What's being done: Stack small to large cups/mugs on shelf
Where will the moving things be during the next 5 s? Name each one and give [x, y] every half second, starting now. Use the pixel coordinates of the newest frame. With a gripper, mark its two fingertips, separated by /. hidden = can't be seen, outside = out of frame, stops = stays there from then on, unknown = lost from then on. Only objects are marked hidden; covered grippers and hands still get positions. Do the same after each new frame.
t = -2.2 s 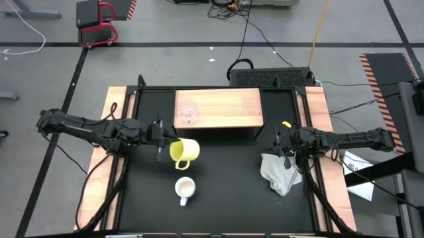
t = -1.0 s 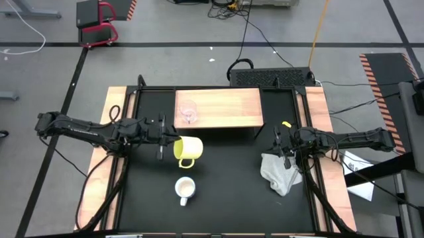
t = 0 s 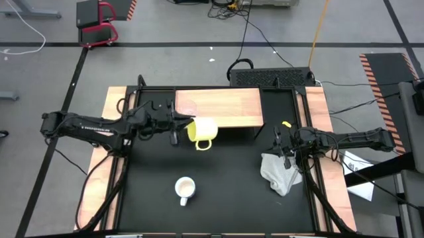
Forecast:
yellow mug: [202, 130] [206, 119] [211, 116] [214, 110] [216, 103] [216, 105] [216, 110] [213, 113] [211, 113] [209, 115] [208, 116]
left gripper: [194, 120]/[195, 117] [200, 108]/[200, 105] [205, 105]/[205, 102] [208, 99]/[208, 96] [210, 92]/[210, 89] [213, 94]/[213, 91] [216, 99]/[216, 95] [215, 102]/[215, 99] [214, 103]/[214, 99] [212, 105]/[212, 102] [212, 107]/[212, 103]

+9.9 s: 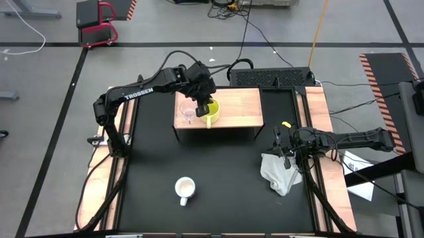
left gripper: [213, 103]/[212, 97] [212, 104]/[211, 97] [212, 104]/[211, 98] [213, 106]/[212, 99] [213, 107]/[213, 100] [214, 108]/[214, 102] [207, 117]/[208, 110] [199, 117]/[199, 114] [188, 122]/[188, 120] [174, 126]/[174, 124] [171, 130]/[171, 128]

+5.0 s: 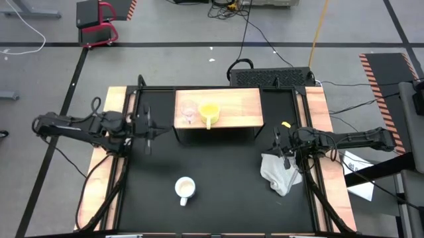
left gripper: [171, 130]/[171, 128] [170, 142]/[171, 140] [170, 146]/[171, 144] [171, 146]/[171, 144] [171, 147]/[172, 145] [171, 146]/[171, 144] [170, 148]/[170, 146] [163, 158]/[164, 155] [168, 165]/[170, 162] [174, 171]/[175, 169] [183, 180]/[184, 178]
right gripper: [263, 151]/[264, 153] [263, 151]/[264, 153] [263, 151]/[264, 153] [262, 148]/[263, 150] [261, 143]/[261, 145] stops

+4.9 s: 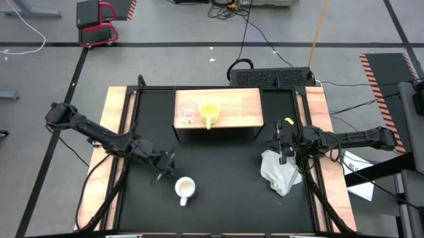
left gripper: [178, 177]/[180, 175] [185, 181]/[186, 179] [185, 182]/[187, 180] [185, 182]/[187, 179] [185, 183]/[187, 177] [184, 183]/[187, 175] [184, 184]/[187, 176] [184, 184]/[187, 177] [185, 183]/[186, 178] [185, 181]/[186, 176] [184, 177]/[186, 173]

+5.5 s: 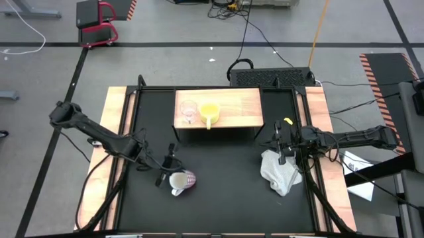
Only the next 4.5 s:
white mug with red pattern: [182, 180] [180, 177] [178, 172] [177, 170] [176, 168] [176, 166] [176, 165] [177, 161] [180, 151] [196, 149]
left gripper: [184, 173]/[185, 169] [180, 169]/[182, 166] [178, 163]/[179, 161] [174, 161]/[175, 158] [170, 159]/[172, 156] [168, 157]/[169, 154] [168, 156]/[169, 153] [167, 152]/[168, 149] [169, 142]/[170, 139] [187, 139]/[188, 137]

